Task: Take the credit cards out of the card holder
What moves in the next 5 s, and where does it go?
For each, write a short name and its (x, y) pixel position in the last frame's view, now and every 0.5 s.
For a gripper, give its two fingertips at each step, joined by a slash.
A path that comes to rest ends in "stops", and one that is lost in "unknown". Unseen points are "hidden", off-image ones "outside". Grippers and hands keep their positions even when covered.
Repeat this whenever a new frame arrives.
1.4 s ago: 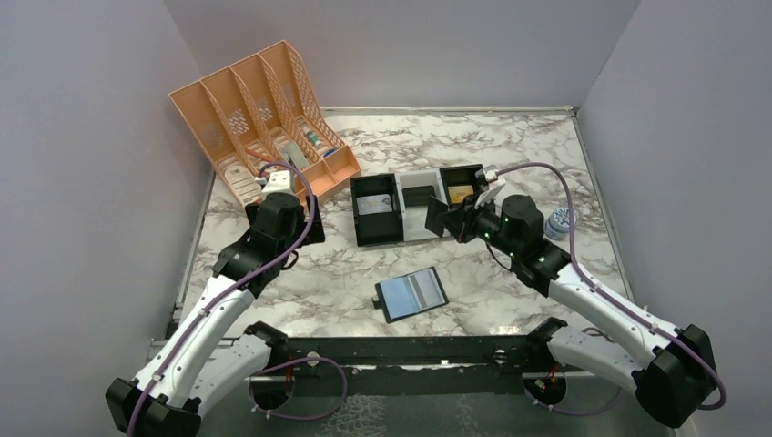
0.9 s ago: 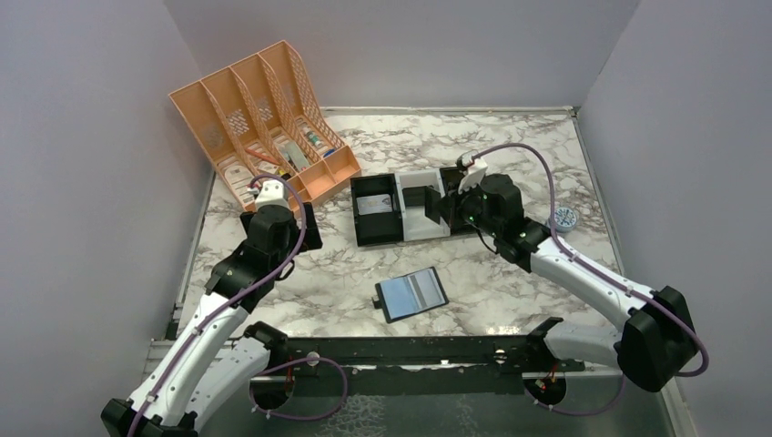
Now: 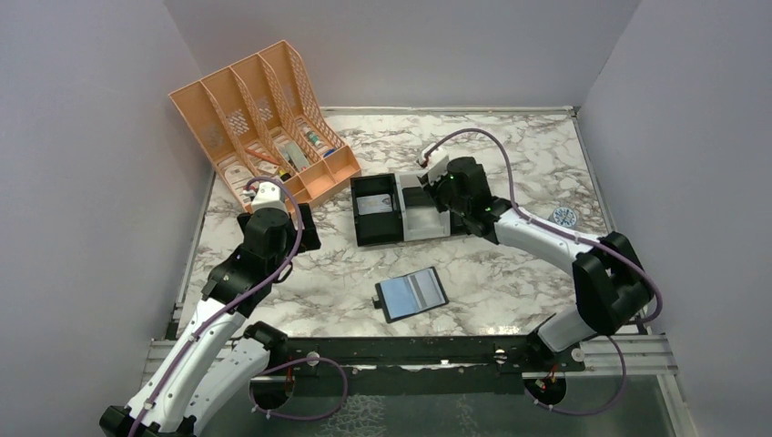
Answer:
robot's left gripper: (275, 231)/(313, 225) (275, 232)/(313, 226) (276, 232)/(314, 226) (276, 232)/(314, 226) (275, 232)/(314, 227) (277, 232)/(315, 227) (309, 237)/(342, 239) (359, 279)/(384, 283) (375, 289)/(397, 290) (384, 295)/(399, 295) (386, 299)/(392, 299)
robot's right gripper: (427, 190)/(428, 189) (421, 187)/(422, 186) (420, 186)/(421, 185) (417, 195)/(420, 187) (416, 203)/(420, 192) (418, 196)/(437, 180) (422, 253)/(443, 245) (421, 275)/(432, 271) (425, 286)/(436, 283) stops

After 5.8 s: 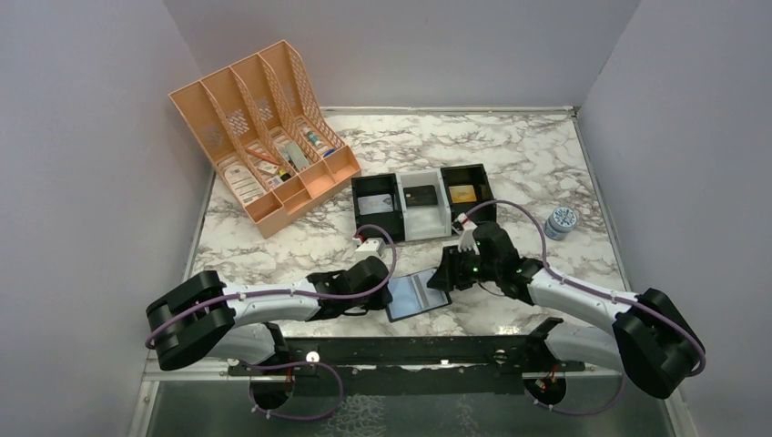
robot's right gripper: (428, 284)/(436, 282) (427, 290)/(434, 288) (428, 284)/(436, 283) (426, 288)/(434, 287) (429, 286)/(437, 285) (430, 289)/(437, 287) (430, 289)/(438, 287) (428, 291)/(436, 289) (428, 286)/(432, 285) (416, 289)/(420, 287) (401, 297)/(406, 295)

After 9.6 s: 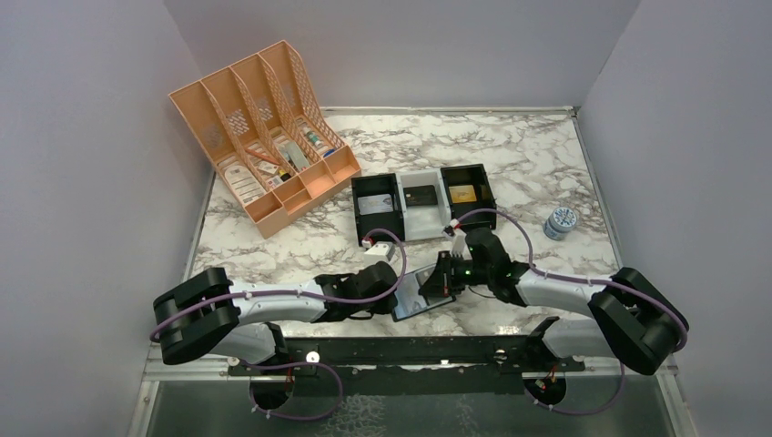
robot's left gripper: (393, 301)/(396, 302) (389, 301)/(397, 302) (402, 296)/(411, 298) (401, 303)/(404, 303) (400, 303)/(402, 303) (399, 302)/(402, 303) (412, 290)/(421, 292) (404, 300)/(408, 301) stops

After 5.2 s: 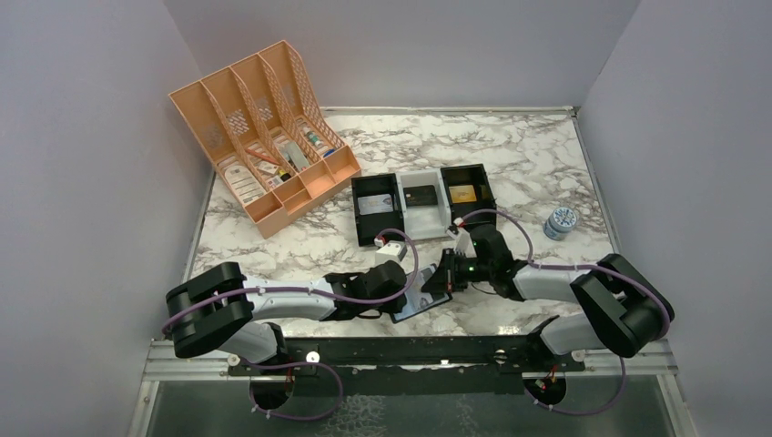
silver credit card: (422, 286) (426, 285) (426, 285) (425, 285) (424, 286) (423, 286) (427, 278) (443, 269) (452, 268) stops
robot's left gripper: (402, 299)/(405, 300) (413, 290)/(421, 292) (409, 298)/(413, 299) (408, 298)/(411, 298) (408, 298)/(411, 298) (407, 298)/(410, 298) (404, 298)/(407, 298) (398, 297)/(408, 299) (374, 282)/(402, 288) (341, 260)/(375, 263) (328, 253)/(364, 255)
robot's right gripper: (423, 288)/(424, 288) (426, 291)/(427, 291) (425, 291)/(428, 291) (421, 288)/(425, 288) (421, 293)/(423, 293) (421, 290)/(422, 290) (426, 278)/(426, 278) (443, 270)/(444, 270) (452, 269)/(453, 269) stops

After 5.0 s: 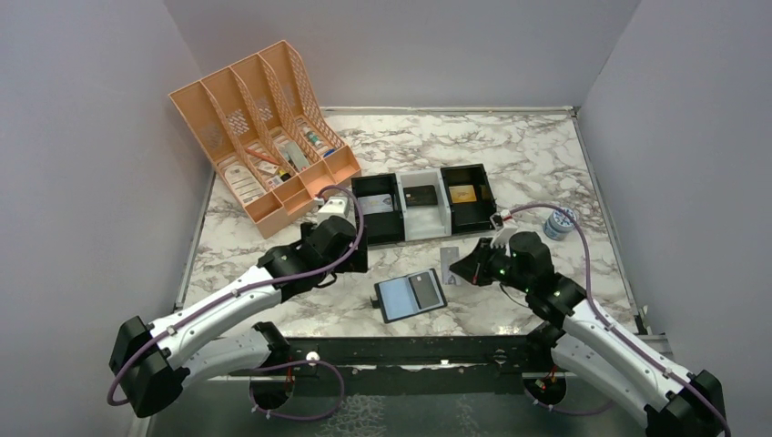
silver credit card: (450, 266) (448, 266) (444, 256) (431, 238) (404, 215) (382, 197) hidden hidden hidden hidden hidden
robot's left gripper: (329, 252)/(365, 255) (321, 245)/(357, 251) (312, 241)/(350, 246) (309, 241)/(347, 246) (304, 240)/(341, 241) (286, 232)/(322, 225) (284, 231)/(320, 224) stops
robot's right gripper: (451, 266)/(452, 266) (452, 268)/(453, 268) (443, 258)/(444, 258) (442, 240)/(443, 240) (417, 205)/(418, 204) (383, 205)/(383, 204) (379, 195)/(379, 194) (377, 196)/(377, 195) (376, 203)/(376, 198) stops

